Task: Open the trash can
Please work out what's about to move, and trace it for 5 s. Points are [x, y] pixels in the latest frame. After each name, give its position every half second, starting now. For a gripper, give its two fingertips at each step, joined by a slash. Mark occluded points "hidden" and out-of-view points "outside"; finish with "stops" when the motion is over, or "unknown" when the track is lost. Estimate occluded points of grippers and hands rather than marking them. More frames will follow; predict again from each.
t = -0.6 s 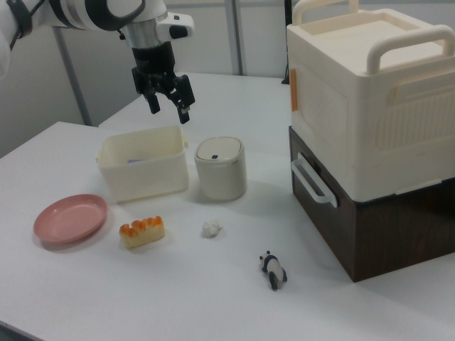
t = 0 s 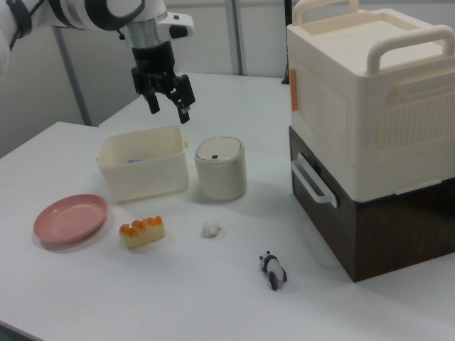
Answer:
gripper: [185, 121]/[158, 112] [185, 121]/[158, 113] [185, 121]/[158, 113] [185, 121]/[158, 113] [185, 121]/[158, 113] [185, 121]/[158, 113] [183, 125]/[164, 120] [187, 138]/[186, 138] [211, 138]/[211, 138] [221, 140]/[221, 139] [219, 147]/[219, 147]

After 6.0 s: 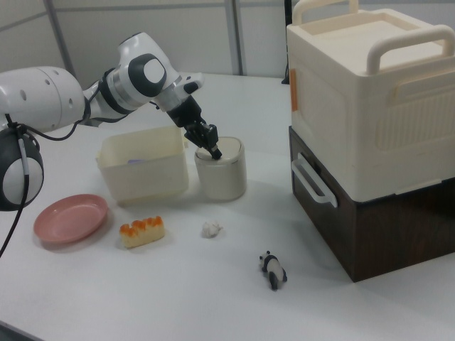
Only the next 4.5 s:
cream trash can lid: [219, 149] [219, 146] [219, 142] [219, 137] [220, 130] [220, 124] stops
gripper: [219, 157]/[219, 157] [221, 157]/[220, 157] [219, 152]/[219, 152] [210, 131]/[210, 131] [200, 129]/[200, 129] [195, 128]/[191, 127] [203, 126]/[185, 120] [210, 119]/[180, 110] [198, 110]/[167, 103] [191, 115]/[161, 107]

